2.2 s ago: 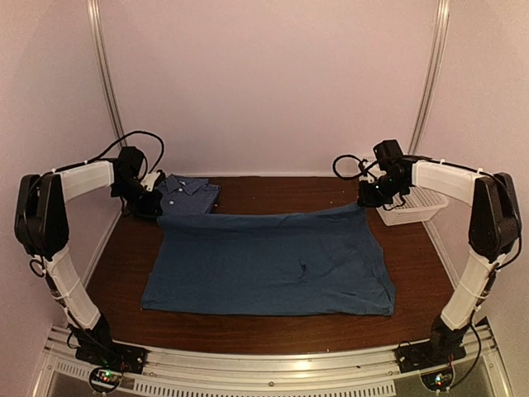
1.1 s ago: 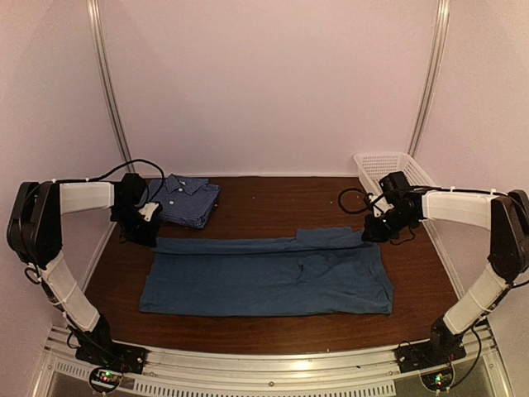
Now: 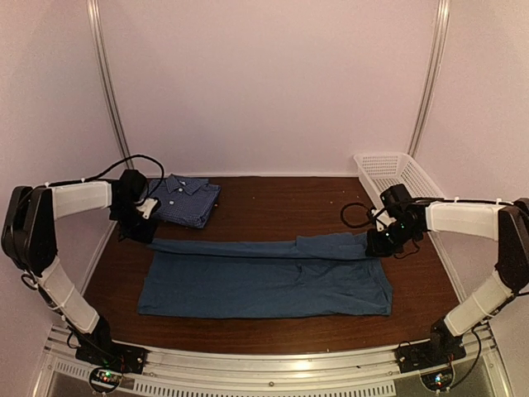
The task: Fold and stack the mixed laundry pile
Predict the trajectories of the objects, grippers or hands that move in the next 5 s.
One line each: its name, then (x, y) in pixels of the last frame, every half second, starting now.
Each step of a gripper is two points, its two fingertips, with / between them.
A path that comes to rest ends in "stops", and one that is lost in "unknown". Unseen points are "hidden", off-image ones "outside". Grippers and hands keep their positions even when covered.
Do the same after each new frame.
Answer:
robot's left gripper: (150, 241)/(150, 241) (144, 237)/(155, 241) (221, 203)/(232, 206) (290, 226)/(299, 228) (294, 238)/(303, 238) (301, 237)/(306, 237) (304, 236)/(304, 236) (307, 248)/(308, 248) (303, 265)/(304, 266) (307, 262)/(307, 263) (303, 282)/(305, 284)
robot's right gripper: (367, 253)/(367, 253) (361, 253)/(375, 253) (352, 230)/(363, 230) (351, 232)/(360, 233) (348, 234)/(356, 236) (349, 234)/(350, 234) (353, 221)/(353, 221) (360, 242)/(360, 242) (363, 263)/(363, 263) (367, 260)/(367, 260) (364, 285)/(367, 286)

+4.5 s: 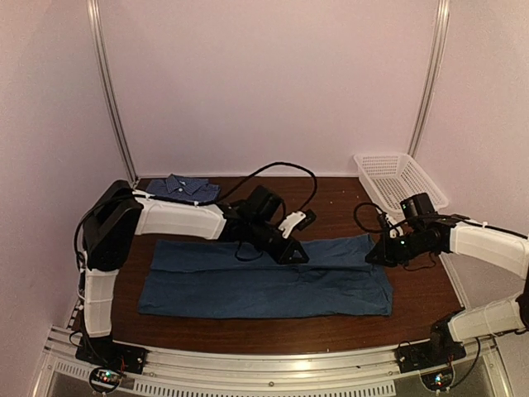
blue t-shirt: (269, 280) (268, 280) (268, 280) (268, 280) (268, 282) (265, 281) (252, 276) (269, 286) (276, 283) (283, 281) (288, 280)
robot's left gripper: (307, 261)/(307, 261) (304, 282)/(305, 283) (289, 259)/(294, 266) (287, 257)/(293, 263) (275, 261)/(281, 267) (221, 265)/(230, 268) (211, 272)/(219, 274) (238, 285)/(245, 289) (237, 283)/(244, 288) (262, 292)/(268, 297) (268, 272)/(275, 276)
robot's right gripper: (367, 259)/(367, 259) (366, 283)/(367, 284) (359, 263)/(369, 267) (344, 282)/(350, 283) (342, 294)/(351, 295) (332, 282)/(342, 282) (315, 237)/(324, 237) (311, 206)/(321, 205) (323, 233)/(332, 232) (302, 211)/(311, 209) (297, 198)/(308, 198)

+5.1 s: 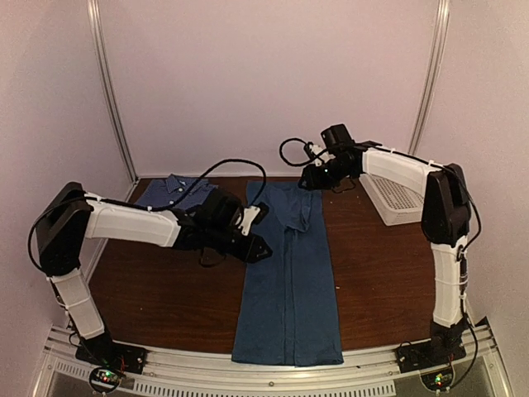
blue t-shirt: (288, 280) (288, 280) (288, 263) (284, 258) (284, 258) (284, 258) (284, 258) (284, 258) (285, 257) (285, 249) (285, 232)
robot's left gripper: (264, 251)/(271, 254) (260, 239)/(266, 241) (252, 222)/(257, 222) (239, 212)/(248, 212) (224, 278)/(233, 281) (219, 318)/(227, 320) (231, 327)/(238, 328) (233, 330)/(239, 331) (236, 330)/(237, 330) (250, 305)/(251, 305) (258, 254)/(258, 254)
robot's right gripper: (301, 187)/(311, 186) (305, 222)/(312, 222) (304, 209)/(310, 209) (311, 197)/(321, 199) (325, 267)/(336, 268) (333, 321)/(343, 321) (323, 327)/(332, 328) (323, 333)/(334, 334) (326, 337)/(326, 337) (325, 308)/(325, 308) (323, 253)/(324, 253)

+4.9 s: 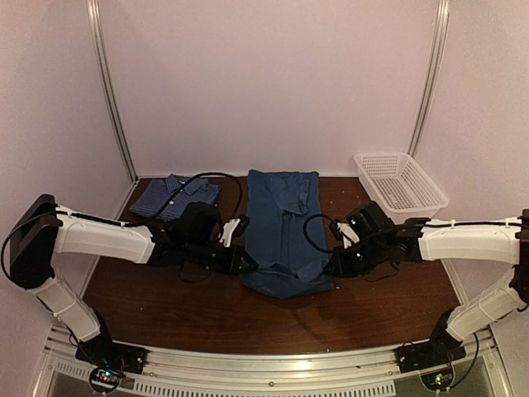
blue t-shirt: (285, 235) (285, 223) (285, 220) stops
robot's left gripper: (256, 267)/(257, 267) (255, 223)/(255, 223) (254, 222)/(254, 222) (255, 216)/(255, 215) (253, 216)/(257, 215) (238, 200)/(247, 199) (250, 220)/(257, 220) (258, 213)/(265, 213) (253, 212)/(261, 212) (232, 211)/(241, 212) (239, 243)/(249, 245)
robot's right gripper: (325, 271)/(326, 271) (321, 227)/(321, 227) (316, 216)/(316, 216) (315, 220)/(315, 220) (315, 212)/(318, 213) (321, 183)/(329, 185) (303, 230)/(306, 231) (302, 206)/(305, 207) (307, 211)/(312, 212) (319, 206)/(327, 209) (324, 242)/(333, 245)

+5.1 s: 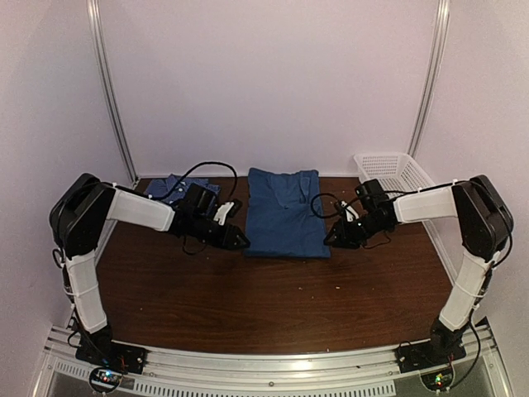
blue t-shirt: (285, 216) (286, 216) (288, 217) (288, 229) (288, 242) (288, 246) (288, 246) (288, 246) (288, 248) (289, 260) (290, 243)
robot's left gripper: (240, 244)/(249, 245) (247, 249)/(252, 250) (253, 252)/(254, 252) (246, 271)/(247, 271) (224, 290)/(233, 292) (236, 296)/(243, 297) (243, 300)/(244, 300) (243, 300)/(244, 300) (243, 300)/(243, 300) (241, 309)/(241, 309) (245, 236)/(246, 236)
robot's right gripper: (324, 243)/(332, 245) (326, 249)/(328, 250) (330, 252)/(330, 252) (329, 272)/(329, 272) (333, 291)/(342, 292) (328, 291)/(336, 293) (326, 293)/(334, 295) (333, 298)/(342, 300) (332, 300)/(332, 300) (343, 308)/(343, 308) (339, 239)/(340, 239)

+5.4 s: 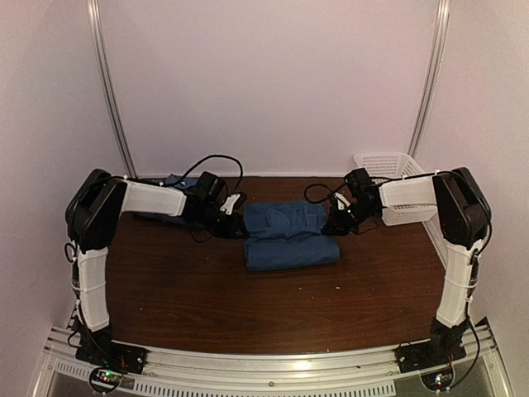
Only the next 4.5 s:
blue t-shirt: (289, 237) (284, 266) (282, 266) (283, 256) (283, 259) (284, 258) (285, 256) (285, 253) stops
robot's left gripper: (248, 236)/(249, 236) (236, 270)/(236, 270) (233, 243)/(233, 243) (243, 222)/(243, 222) (244, 229)/(247, 229) (228, 220)/(236, 220) (256, 227)/(262, 227) (248, 225)/(255, 224) (286, 207)/(296, 212) (276, 261)/(284, 266)
robot's right gripper: (323, 233)/(324, 233) (323, 270)/(324, 270) (327, 254)/(327, 254) (329, 235)/(330, 235) (328, 236)/(330, 237) (339, 224)/(343, 226) (313, 233)/(316, 235) (314, 222)/(321, 226) (343, 253)/(349, 257) (335, 258)/(339, 262)

